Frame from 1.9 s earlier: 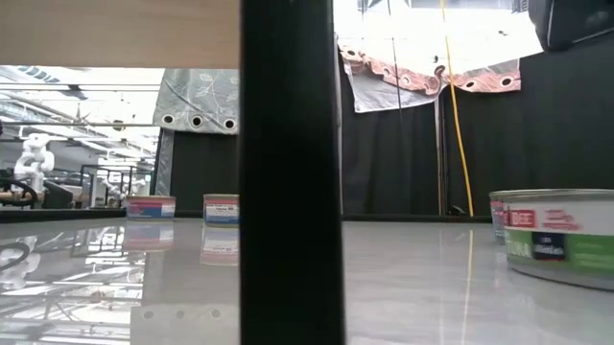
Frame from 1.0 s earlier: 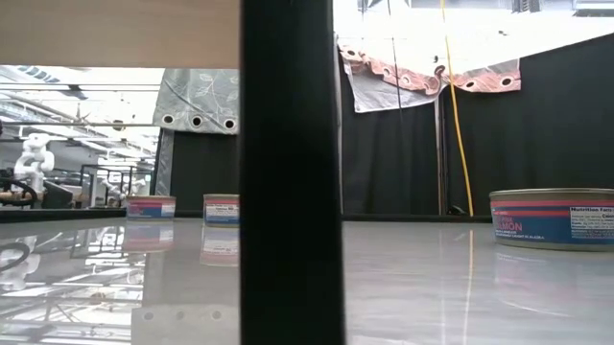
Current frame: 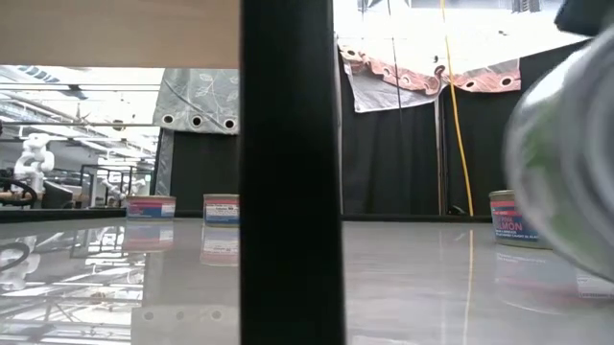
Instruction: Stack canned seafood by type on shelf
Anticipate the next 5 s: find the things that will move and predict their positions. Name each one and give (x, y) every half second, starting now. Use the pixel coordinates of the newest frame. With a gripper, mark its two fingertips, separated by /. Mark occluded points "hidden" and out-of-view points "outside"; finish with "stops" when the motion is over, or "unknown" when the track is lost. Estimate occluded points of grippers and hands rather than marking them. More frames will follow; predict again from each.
green and white tuna can: (583, 156) (565, 87) hidden hidden hidden hidden hidden hidden hidden hidden hidden

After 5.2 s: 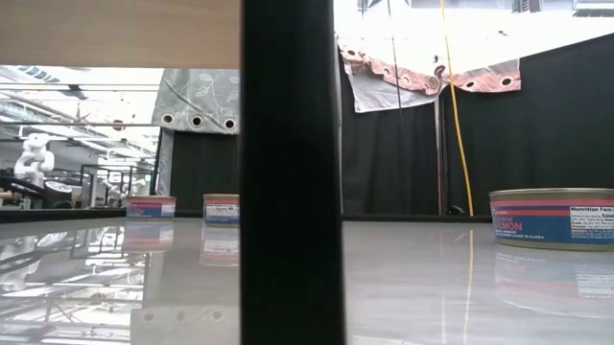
blue and pink salmon can: (556, 218) (556, 218) (556, 218) (556, 218) (556, 218) (556, 218) (556, 218) (556, 218) (556, 218) (562, 201) (563, 193)
right black gripper: outside outside outside outside outside (353, 51)/(417, 52) (393, 99)/(437, 102) (520, 124)/(546, 113) (598, 175)/(610, 159) (610, 202)/(612, 188) (601, 182)/(612, 174)

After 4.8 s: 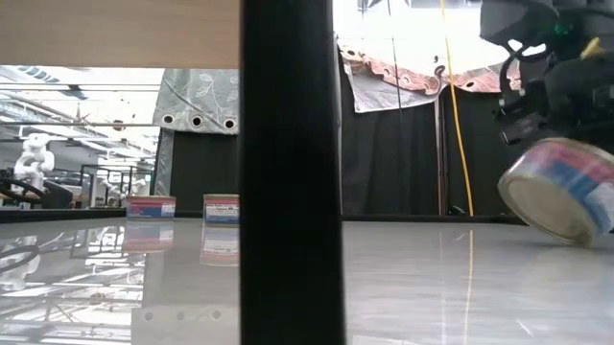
blue and pink salmon can: (563, 191) (562, 196) (556, 196) (544, 183) (506, 115) hidden hidden hidden hidden hidden hidden
right black gripper: (604, 199)/(612, 190) (597, 156)/(612, 151) (548, 144)/(588, 144) (504, 144)/(560, 143) (486, 90)/(532, 91) outside outside outside outside outside outside

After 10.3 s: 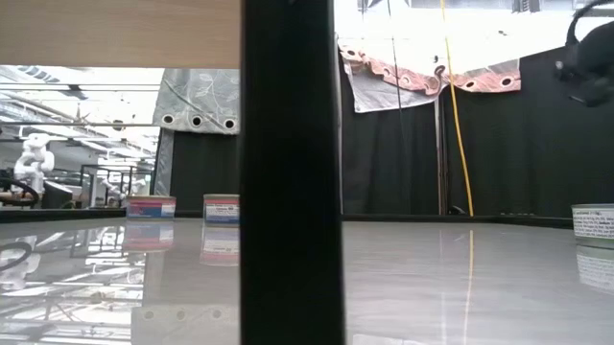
green and white tuna can: (602, 226) (602, 226) (604, 215) (612, 182) hidden hidden hidden hidden hidden hidden hidden

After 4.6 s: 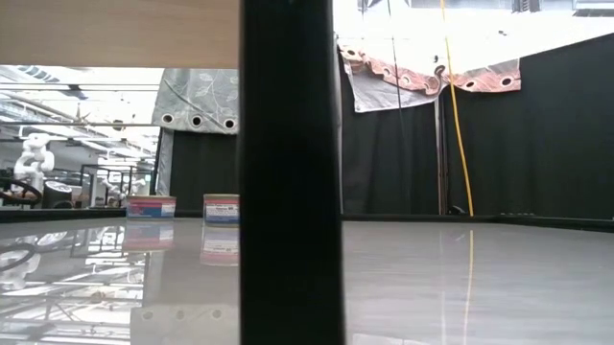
left black gripper: outside outside outside outside outside outside outside outside outside (236, 112)/(249, 107) (215, 140)/(224, 142)

